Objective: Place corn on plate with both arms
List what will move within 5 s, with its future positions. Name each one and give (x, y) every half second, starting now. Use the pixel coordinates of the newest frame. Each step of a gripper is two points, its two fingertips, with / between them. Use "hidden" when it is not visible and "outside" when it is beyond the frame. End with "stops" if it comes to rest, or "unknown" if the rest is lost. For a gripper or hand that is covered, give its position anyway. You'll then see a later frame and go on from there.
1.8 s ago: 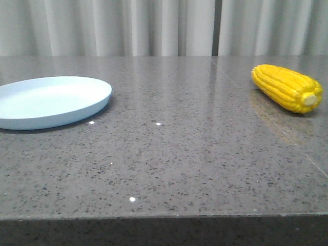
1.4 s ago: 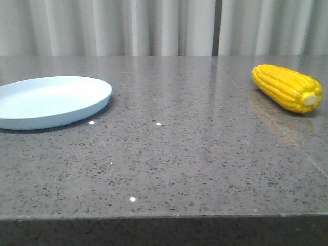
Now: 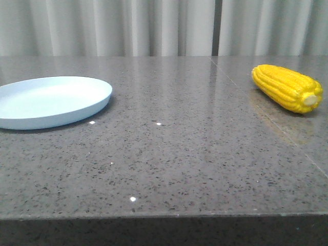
light blue plate: (45, 103) (45, 103) (45, 103) (45, 103) (45, 103) (70, 75) (126, 87) (133, 100) (135, 105) stops
robot's left gripper: outside outside outside outside outside (4, 71)/(5, 70) (70, 68)/(71, 67) (69, 69)/(88, 63) outside outside outside

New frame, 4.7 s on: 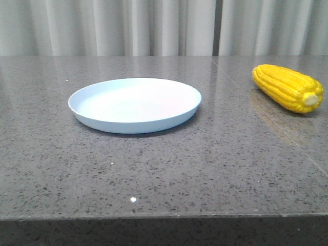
yellow corn cob: (288, 88) (288, 88) (288, 88) (288, 88) (288, 88) (287, 73) (245, 50) (166, 64) (153, 88) (151, 94) (152, 94)
robot's right gripper: outside outside outside (327, 10)/outside (268, 70)/(308, 74) (273, 76)/(296, 78) (242, 21)/(267, 25) (128, 64)/(156, 69) (129, 82)/(163, 86) (191, 1)/(230, 9) (323, 11)/(323, 11)

